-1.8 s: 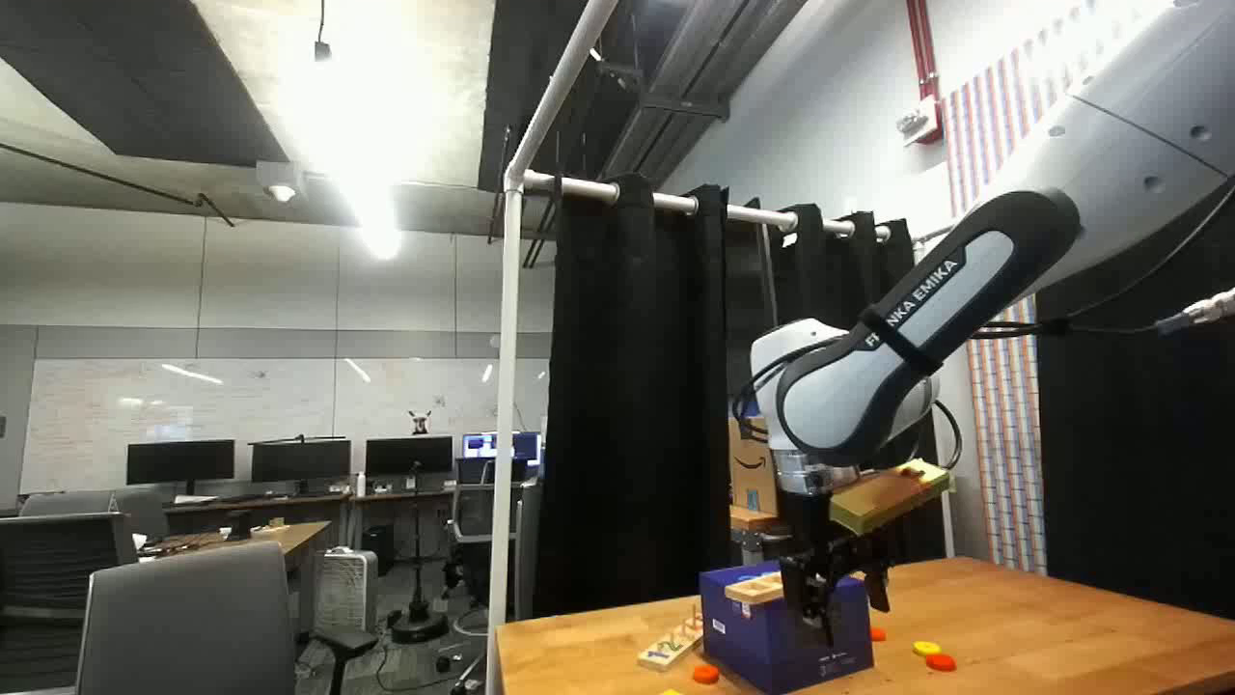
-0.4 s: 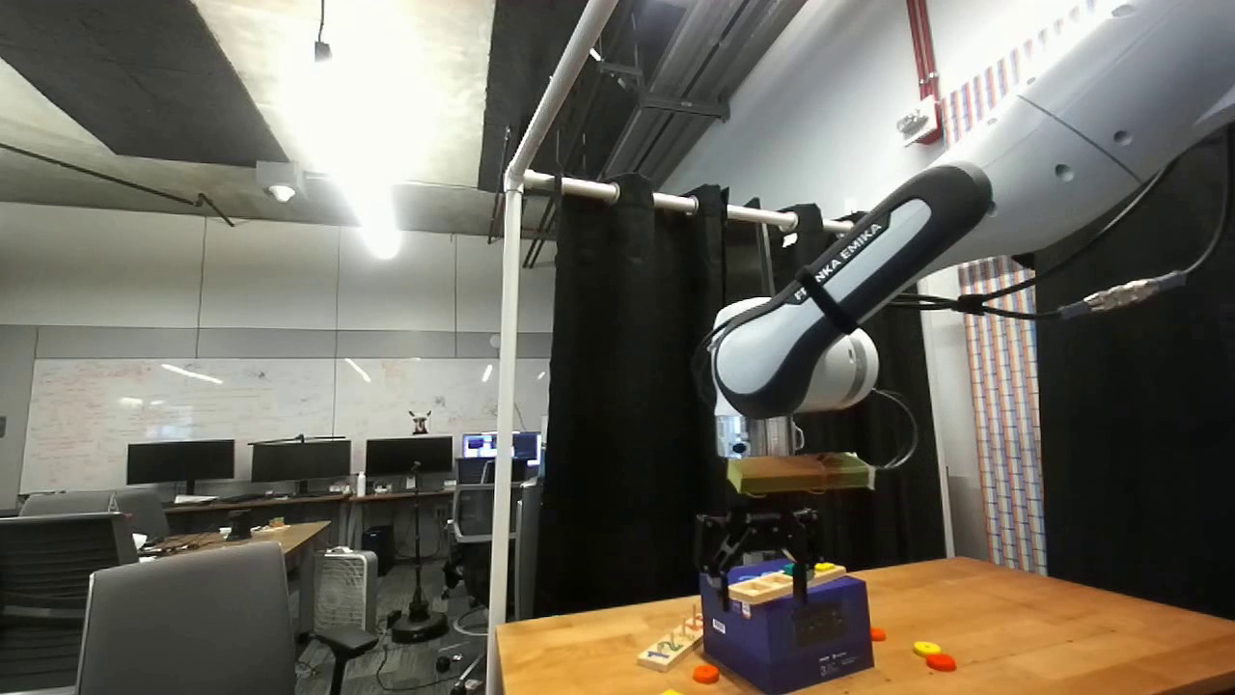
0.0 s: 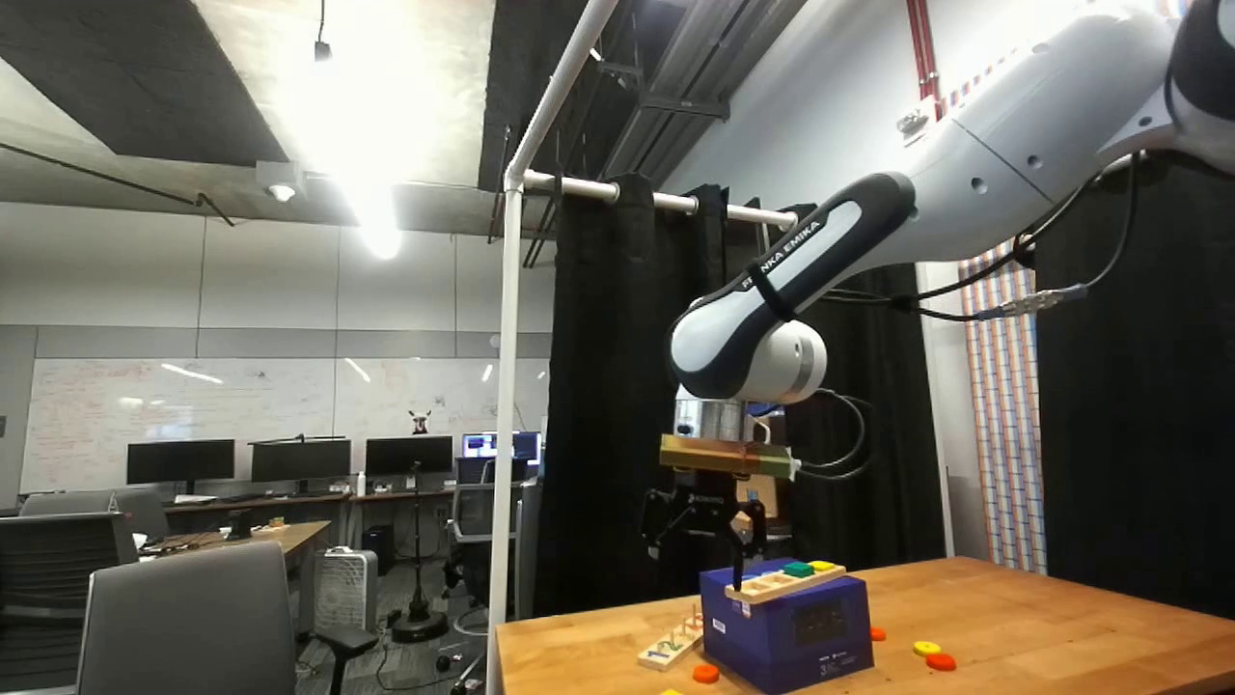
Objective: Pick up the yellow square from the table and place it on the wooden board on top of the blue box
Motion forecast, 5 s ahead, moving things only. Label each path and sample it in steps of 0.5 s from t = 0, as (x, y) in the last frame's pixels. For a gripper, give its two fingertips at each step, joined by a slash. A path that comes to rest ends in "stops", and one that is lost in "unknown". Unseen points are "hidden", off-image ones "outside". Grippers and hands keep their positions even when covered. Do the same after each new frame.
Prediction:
yellow square block: (670, 693) (670, 693) (670, 693) (670, 693) (670, 693) (670, 693) (670, 693) (670, 693) (668, 689) (677, 637) (705, 575)
gripper: (735, 586)/(664, 578) (700, 598)/(640, 575) (684, 631)/(631, 603) (702, 658)/(651, 634) (700, 678)/(650, 655) outside/(651, 680) outside/(651, 690) outside outside/(663, 693) (689, 642)/(672, 636) (714, 573)/(697, 568)

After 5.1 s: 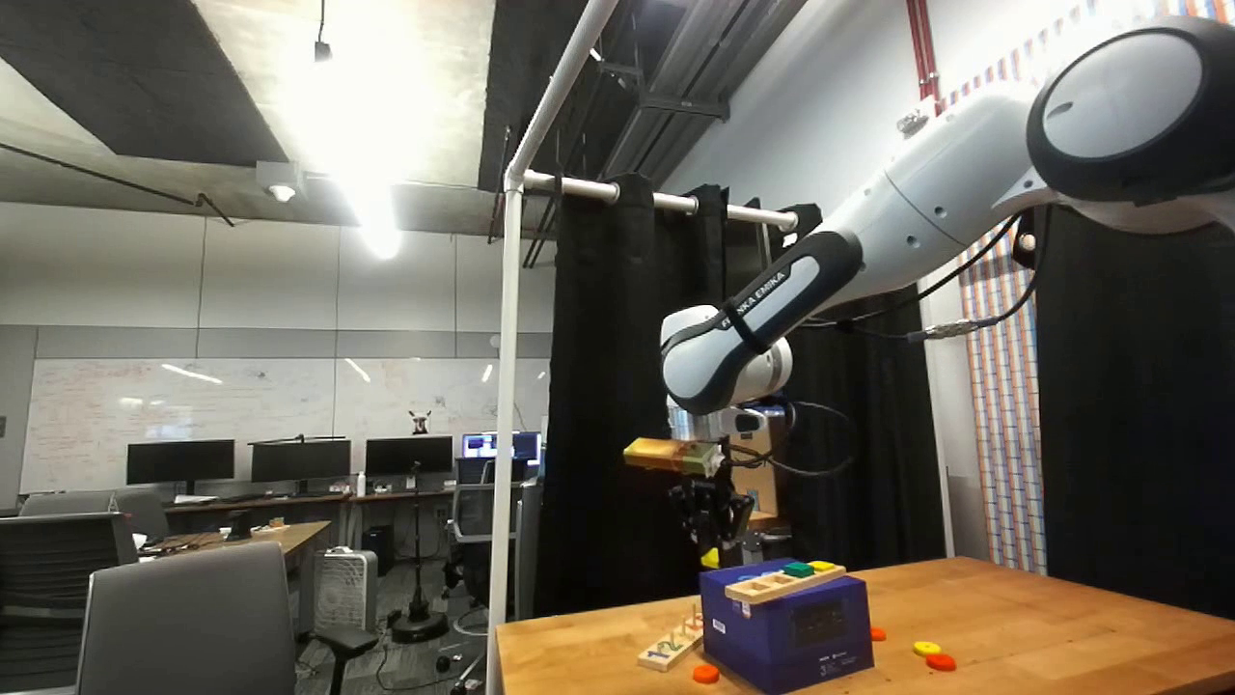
yellow square block: (712, 558) (755, 555) (785, 562) (782, 562) (779, 562) (778, 567) (777, 572) stops
gripper: (724, 563)/(707, 558) (768, 558)/(751, 554) (798, 566)/(781, 562) (800, 568)/(783, 564) (792, 565)/(776, 560) (785, 571)/(769, 566) (786, 579)/(770, 574) (793, 579)/(767, 571) (801, 573)/(757, 560) (801, 524)/(754, 511) (860, 489)/(795, 485)

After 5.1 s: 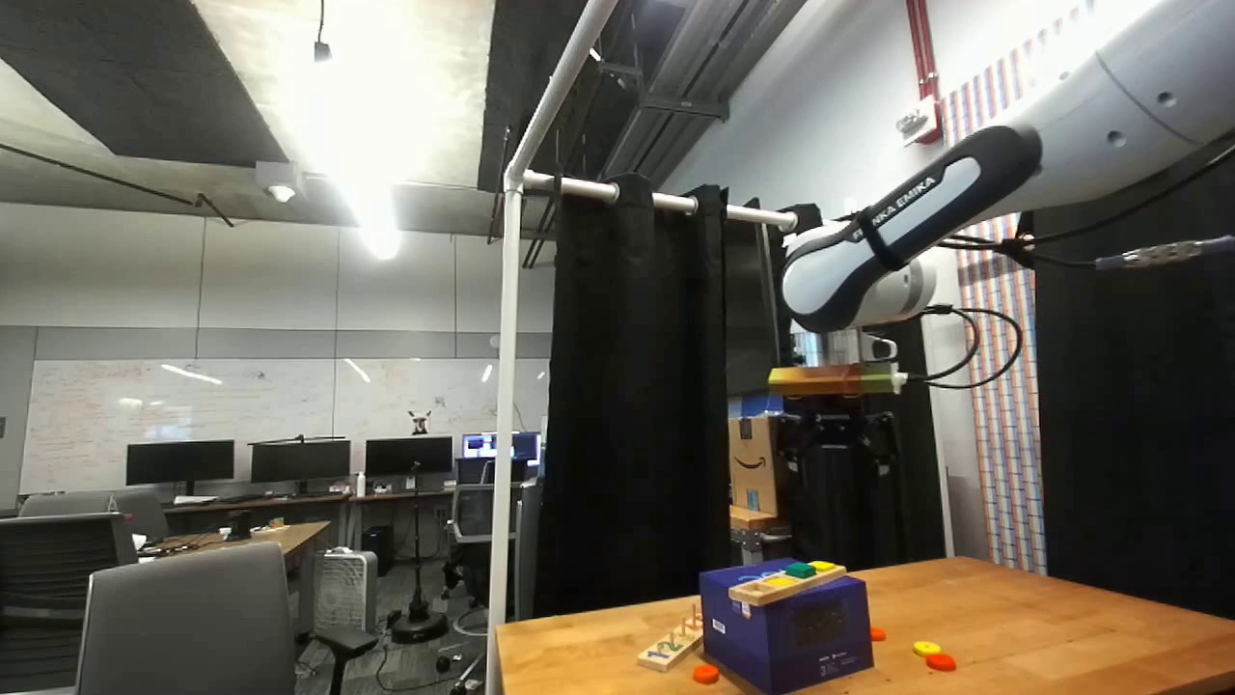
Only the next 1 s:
gripper: (873, 489)/(806, 486) (986, 530)/(910, 534) (1056, 563)/(988, 572)

